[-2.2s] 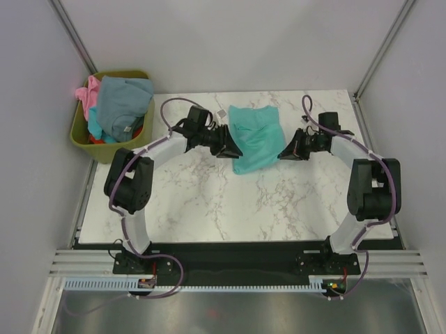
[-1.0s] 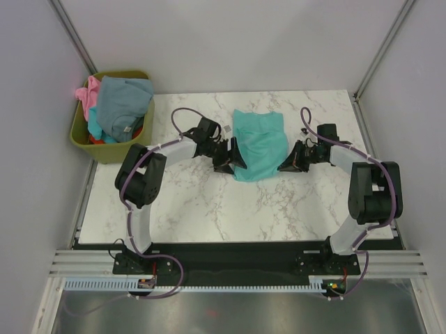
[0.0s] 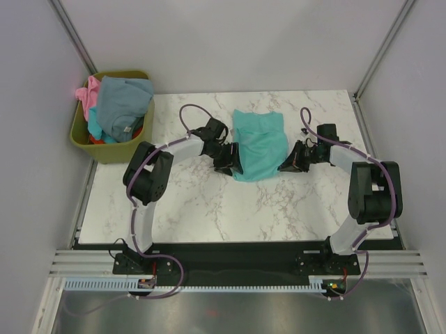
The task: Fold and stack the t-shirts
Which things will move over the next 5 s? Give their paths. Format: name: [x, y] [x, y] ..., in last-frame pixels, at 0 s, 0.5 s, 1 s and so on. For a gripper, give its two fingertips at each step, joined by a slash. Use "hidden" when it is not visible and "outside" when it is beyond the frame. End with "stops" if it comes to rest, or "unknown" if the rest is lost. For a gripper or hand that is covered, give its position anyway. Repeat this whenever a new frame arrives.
robot's left gripper: [233, 175]/[243, 173] [234, 177]/[244, 175] [233, 178]/[244, 176] [234, 167]/[234, 167] [232, 164]/[232, 164] [235, 159]/[235, 159] [234, 138]/[234, 138] [223, 127]/[235, 129] [217, 112]/[230, 111] [235, 127]/[243, 126] [237, 136]/[247, 134]
robot's right gripper: [279, 169]/[279, 169] [279, 169]/[279, 169] [279, 168]/[279, 168] [279, 168]/[279, 168] [282, 161]/[282, 161] [284, 149]/[284, 149] [280, 132]/[280, 132] [267, 125]/[275, 127] [273, 114]/[283, 115] [266, 127]/[271, 132] [266, 127]/[272, 133]

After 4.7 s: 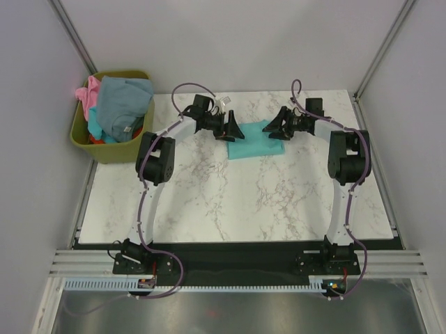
teal t-shirt: [254, 139] [254, 139] [254, 139] [254, 140] [271, 133] [301, 125] [326, 123] [338, 117] [338, 110] [334, 109] [331, 116]
robot's left gripper: [235, 140]/[245, 138] [238, 137]/[249, 134] [238, 137]/[249, 135] [238, 138]/[249, 136] [237, 137]/[248, 135] [231, 125]/[244, 126] [227, 134]/[241, 136] [230, 135]/[244, 138] [232, 142]/[246, 147] [232, 141]/[247, 146] [237, 143]/[252, 149]
robot's right gripper: [264, 131]/[269, 136] [277, 126]/[283, 131] [274, 133]/[280, 139] [267, 135]/[271, 140] [278, 137]/[278, 137] [317, 127]/[317, 127] [347, 125]/[347, 125] [357, 119]/[357, 119] [354, 113]/[354, 113] [348, 115]/[348, 115] [346, 121]/[346, 121]

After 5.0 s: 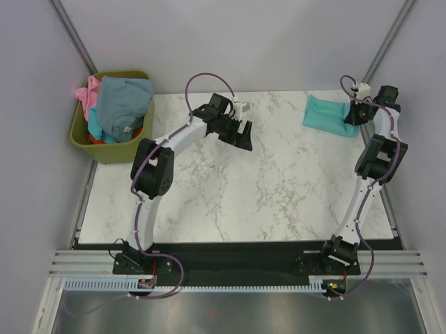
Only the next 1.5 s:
robot's left gripper: [238, 144]/[252, 149] [240, 146]/[254, 153] [243, 147]/[257, 156] [244, 135]/[258, 143]
robot's right gripper: [346, 121]/[346, 121] [352, 116]/[352, 116] [349, 115]/[359, 110] [360, 88]/[381, 83]

